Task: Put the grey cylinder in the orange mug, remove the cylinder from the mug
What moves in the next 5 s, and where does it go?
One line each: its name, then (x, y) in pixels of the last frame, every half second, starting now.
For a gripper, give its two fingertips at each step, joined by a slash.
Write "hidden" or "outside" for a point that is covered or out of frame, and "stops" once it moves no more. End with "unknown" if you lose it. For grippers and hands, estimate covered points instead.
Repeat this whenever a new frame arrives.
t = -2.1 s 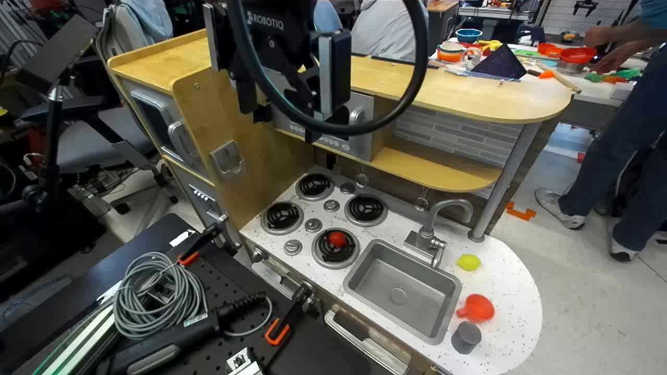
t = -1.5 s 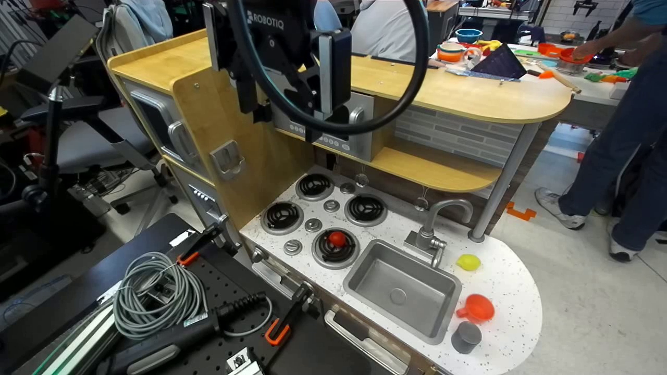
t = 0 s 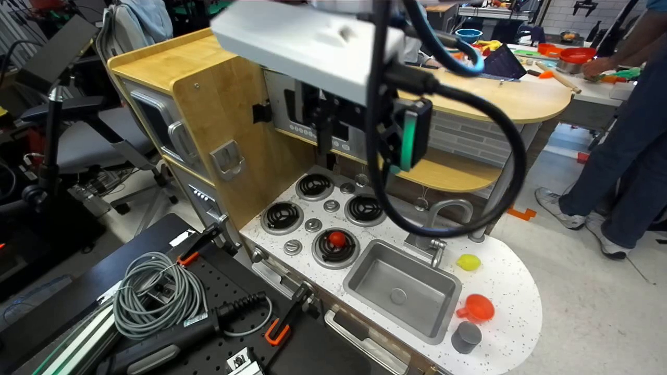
grey cylinder: (466, 336) (466, 336) (466, 336) (466, 336) (466, 336) (466, 336) (466, 336) (466, 336) (466, 336) (468, 332) (476, 320)
gripper: (385, 185)/(328, 156) (454, 271)/(395, 238) (517, 347)/(449, 308) outside/(477, 341) outside/(467, 350) outside/(455, 351) (494, 370)/(447, 341) (492, 358)/(446, 333) (485, 348)/(444, 327) (475, 342)/(452, 331) (488, 328)/(465, 317)

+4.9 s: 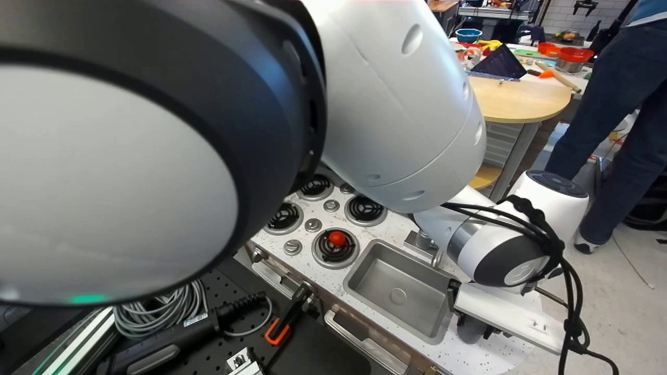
grey cylinder: (471, 327) (487, 306) (491, 301) (489, 299) (483, 302) stops
gripper: (482, 335)/(459, 324) (499, 313)/(474, 302) (503, 309)/(478, 297) (502, 306)/(478, 294) (499, 305)/(474, 292) (511, 313)/(466, 288) (524, 302)/(477, 278) (521, 304)/(475, 280) (512, 308)/(467, 284) (507, 314)/(463, 290) (503, 316)/(461, 293)

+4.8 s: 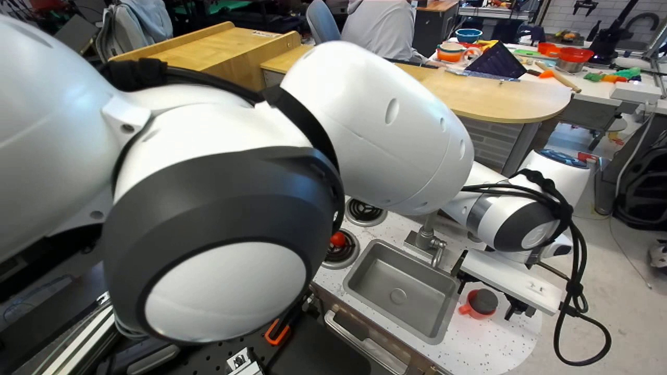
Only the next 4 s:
grey cylinder: (482, 304) (482, 304) (483, 301) (483, 284) (488, 295) (492, 317) (486, 346) (482, 351) (482, 351)
gripper: (504, 316)/(461, 293) (499, 309)/(466, 292) (496, 303)/(475, 292) (499, 280)/(477, 270) (505, 286)/(482, 275) (508, 323)/(483, 308) (502, 350)/(478, 334) (497, 357)/(471, 340) (516, 324)/(467, 298)

